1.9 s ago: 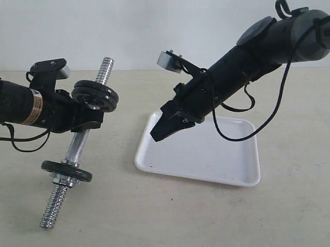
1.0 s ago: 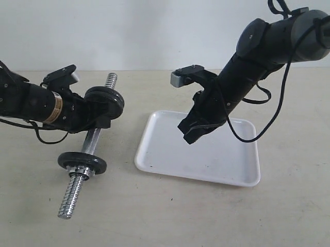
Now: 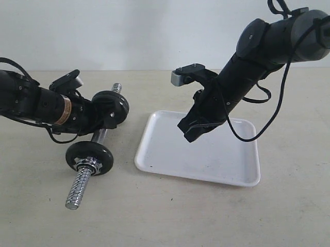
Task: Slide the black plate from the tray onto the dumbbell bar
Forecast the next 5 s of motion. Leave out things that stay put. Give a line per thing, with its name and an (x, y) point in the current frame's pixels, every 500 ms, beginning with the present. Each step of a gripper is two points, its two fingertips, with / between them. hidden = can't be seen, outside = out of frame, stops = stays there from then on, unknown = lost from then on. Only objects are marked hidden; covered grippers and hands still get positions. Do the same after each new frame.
black weight plate: (111, 105) (117, 105) (122, 105) (126, 105) (123, 104) (130, 106) (137, 108) (139, 107) (137, 107) stops
chrome dumbbell bar with plates: (98, 139) (102, 139) (106, 139) (108, 139) (106, 138) (113, 140) (122, 142) (124, 143) (122, 142) stops
robot's left gripper: (108, 126)/(117, 123) (117, 126)/(126, 124) (119, 125)/(127, 122) (122, 126)/(130, 124) (119, 125)/(128, 123) (119, 119)/(132, 115) (121, 113)/(134, 110) (121, 110)/(134, 107) (116, 95)/(135, 91) (105, 54)/(118, 50) outside
robot's right gripper: (186, 139)/(186, 139) (187, 139)/(187, 139) (187, 139)/(187, 139) (188, 140)/(188, 140) (188, 140)/(188, 140) (188, 141)/(188, 141) (188, 141)/(188, 141) (189, 142)/(189, 142) (193, 142)/(193, 142) (198, 87)/(198, 87) outside

